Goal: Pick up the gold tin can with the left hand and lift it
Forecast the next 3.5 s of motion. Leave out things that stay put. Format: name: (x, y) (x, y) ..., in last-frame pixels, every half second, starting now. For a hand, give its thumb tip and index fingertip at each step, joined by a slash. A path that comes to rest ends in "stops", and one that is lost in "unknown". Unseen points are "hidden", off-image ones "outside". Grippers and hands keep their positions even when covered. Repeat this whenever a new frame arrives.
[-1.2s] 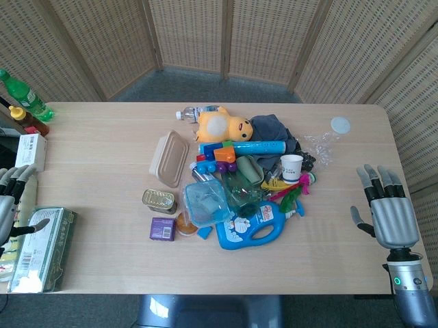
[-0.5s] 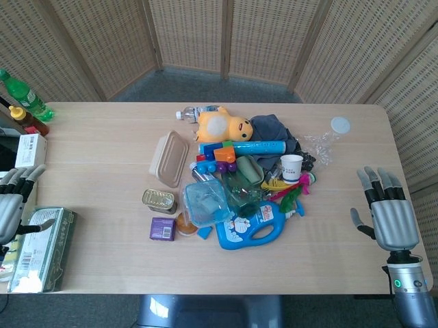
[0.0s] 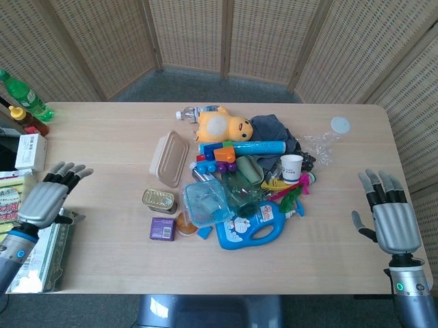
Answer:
gold tin can: (159, 201) (159, 201) (159, 201) (159, 201) (159, 203) (150, 192) (120, 171) (99, 146)
left robot hand: (84, 217)/(93, 170) (121, 215)/(135, 174) (144, 214)/(157, 176) (159, 216)/(169, 180) (156, 214)/(169, 186) (148, 204)/(160, 177) (125, 183)/(130, 157) (109, 160)/(111, 131)
right robot hand: (355, 212)/(361, 173) (363, 214)/(372, 176) (374, 216)/(384, 177) (381, 218)/(393, 178) (384, 219)/(398, 180) (381, 218)/(393, 179) (370, 215)/(380, 177) (366, 215)/(376, 176)

